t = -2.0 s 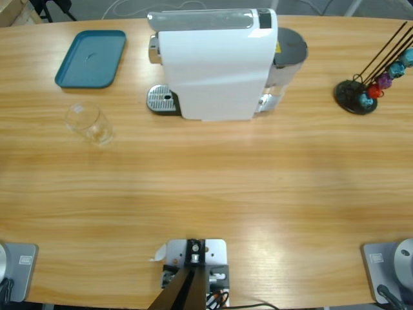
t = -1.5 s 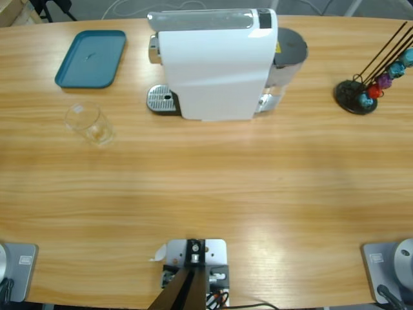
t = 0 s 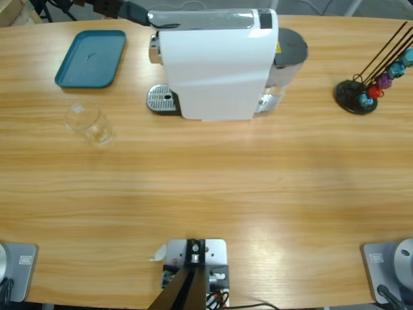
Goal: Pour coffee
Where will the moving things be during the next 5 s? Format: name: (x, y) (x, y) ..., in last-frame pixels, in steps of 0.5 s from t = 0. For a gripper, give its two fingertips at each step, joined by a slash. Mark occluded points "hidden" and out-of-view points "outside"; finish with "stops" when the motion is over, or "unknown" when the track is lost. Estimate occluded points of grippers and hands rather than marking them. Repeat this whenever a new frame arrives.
silver coffee machine lever: (201, 19) (201, 19) (201, 19) (238, 11) (245, 9) stops
robot's left gripper: (154, 1)/(154, 1) (148, 6)/(148, 6) (143, 1)/(143, 1) outside (56, 37)/(85, 87) (43, 94)/(65, 144) (54, 99)/(76, 146) (55, 100)/(78, 146) stops
robot's right gripper: outside outside (408, 99)/outside (407, 93)/outside (384, 28)/outside (389, 20)/outside (378, 18)/(398, 18) (375, 18)/(395, 19) (382, 17)/(405, 18) (384, 19)/(398, 19) (391, 20)/(391, 20)

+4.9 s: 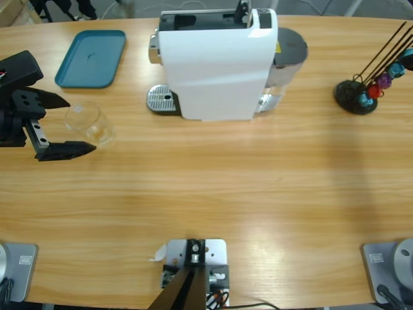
blue coffee capsule: (407, 57) (409, 56) hidden (254, 2) (180, 6) (168, 3) (177, 13) (179, 16) hidden hidden hidden
robot's left gripper: (55, 102)/(78, 147) (55, 105)/(78, 149) (53, 107)/(77, 151) (18, 105)/(42, 157) (1, 105)/(27, 158) (4, 112)/(30, 162) (11, 114)/(37, 162) (13, 117)/(39, 164) (13, 117)/(39, 164) (9, 102)/(41, 144) (6, 94)/(40, 134)
robot's right gripper: (391, 20)/(391, 20) (392, 17)/(392, 17) outside outside outside outside outside (157, 6)/outside outside outside outside

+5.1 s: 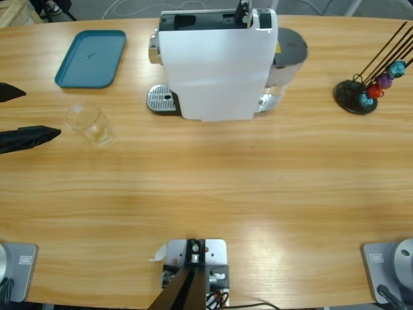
silver coffee machine lever: (245, 9) (243, 9) (235, 8) (201, 15) (200, 21) stops
clear glass cup: (89, 123) (89, 123) (89, 123) (89, 123) (89, 123) (89, 123) (89, 123) (89, 123) (89, 123) (83, 121) (78, 119)
robot's left gripper: (6, 92)/(39, 133) (5, 92)/(39, 133) outside/(29, 141) outside/(28, 142) outside/(26, 142) (13, 125)/(50, 144) (37, 126)/(74, 141) (50, 121)/(88, 133) (52, 117)/(91, 127) (59, 116)/(81, 119) (72, 116)/(72, 116)
robot's right gripper: outside outside outside outside outside outside (372, 17)/outside (371, 90)/(411, 45) stops

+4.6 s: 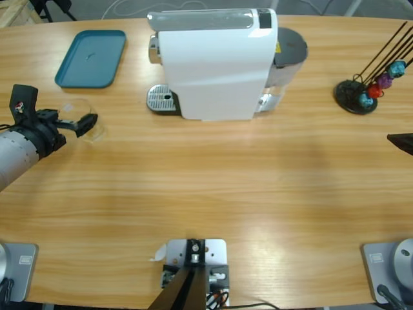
clear glass cup: (81, 120) (78, 119) (81, 110) (93, 91) (105, 83) (130, 84) (151, 81) (154, 84) stops
robot's left gripper: (65, 116)/(75, 118) (72, 116)/(72, 116) (72, 115)/(72, 115) (76, 63)/(76, 63) (90, 74)/(90, 74) (119, 72)/(119, 72) (143, 71)/(143, 71) (148, 72)/(148, 72) (143, 57)/(153, 91) (139, 64)/(149, 97) (40, 83)/(67, 103)
robot's right gripper: (370, 89)/(412, 44) (370, 90)/(411, 45) (371, 89)/outside (373, 88)/outside (373, 87)/outside (372, 88)/outside (371, 89)/outside (371, 89)/outside (371, 88)/outside (371, 89)/outside outside

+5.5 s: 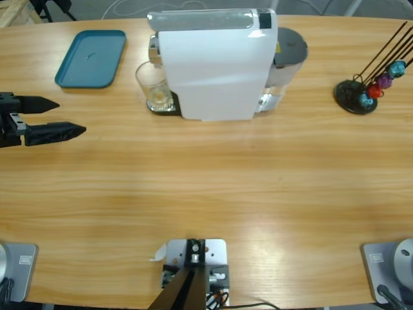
robot's left gripper: (43, 104)/(68, 130) (45, 98)/(70, 123) (43, 98)/(70, 123) (44, 98)/(71, 123) (43, 97)/(70, 122) (42, 97)/(69, 122) (43, 99)/(70, 124) (43, 102)/(71, 127) (32, 104)/(60, 134) (37, 119)/(59, 153) (34, 119)/(56, 153)
robot's right gripper: outside outside outside outside outside outside outside outside (314, 23)/outside (367, 100)/(393, 60) (373, 103)/(401, 67)

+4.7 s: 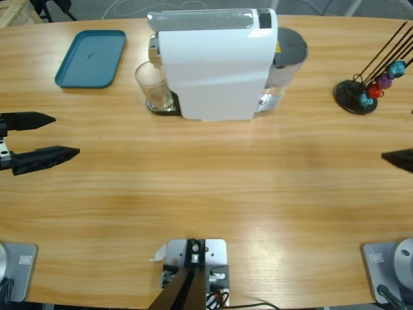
robot's left gripper: (38, 120)/(59, 154) (34, 119)/(55, 153) (23, 124)/(41, 159) (22, 125)/(39, 163) (28, 127)/(45, 165) (19, 129)/(40, 165) (23, 125)/(44, 160) (32, 129)/(52, 163) (31, 123)/(54, 158) (16, 111)/(42, 150) outside/(32, 127)
robot's right gripper: (371, 98)/(398, 60) (373, 101)/(401, 65) (368, 102)/(397, 67) (380, 99)/(409, 64) (377, 99)/(406, 65) (373, 100)/(403, 66) stops

